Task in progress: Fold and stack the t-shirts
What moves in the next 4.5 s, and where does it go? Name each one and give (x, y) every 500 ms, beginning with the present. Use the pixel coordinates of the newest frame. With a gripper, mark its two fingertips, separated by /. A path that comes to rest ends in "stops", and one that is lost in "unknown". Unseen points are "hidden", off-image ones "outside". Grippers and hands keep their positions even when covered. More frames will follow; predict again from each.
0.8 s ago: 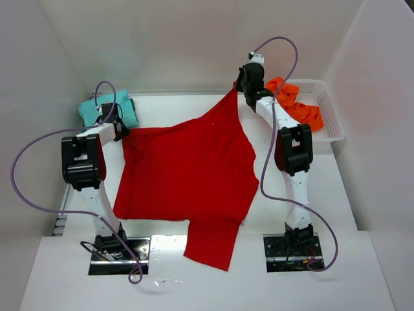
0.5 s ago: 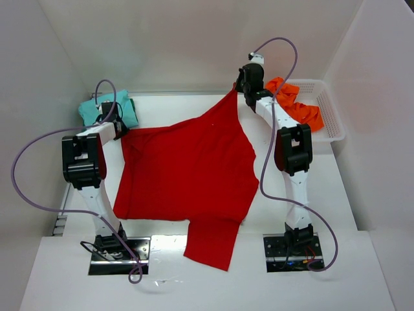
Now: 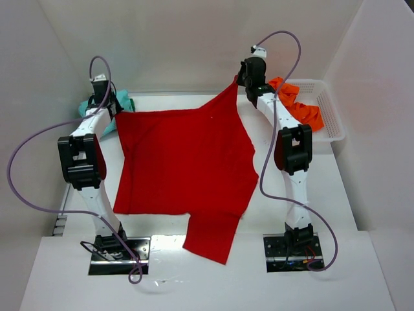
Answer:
red t-shirt: (191, 163) (186, 154) (184, 153) (184, 163) (184, 170) stops
left gripper: (122, 111)/(118, 113) (117, 104)/(114, 107) (114, 103)/(110, 105) (114, 107)/(111, 110) (116, 118)/(113, 121) (117, 127)/(114, 130) (118, 131)/(115, 134) (118, 127)/(108, 109) (121, 126)/(109, 103) (124, 126)/(113, 103)
right gripper: (237, 80)/(238, 83) (237, 79)/(239, 82) (243, 90)/(244, 93) (239, 116)/(241, 119) (242, 136)/(244, 138) (248, 146)/(249, 149) (246, 153)/(257, 163) (236, 138)/(249, 146) (234, 132)/(247, 139) (235, 131)/(248, 137)

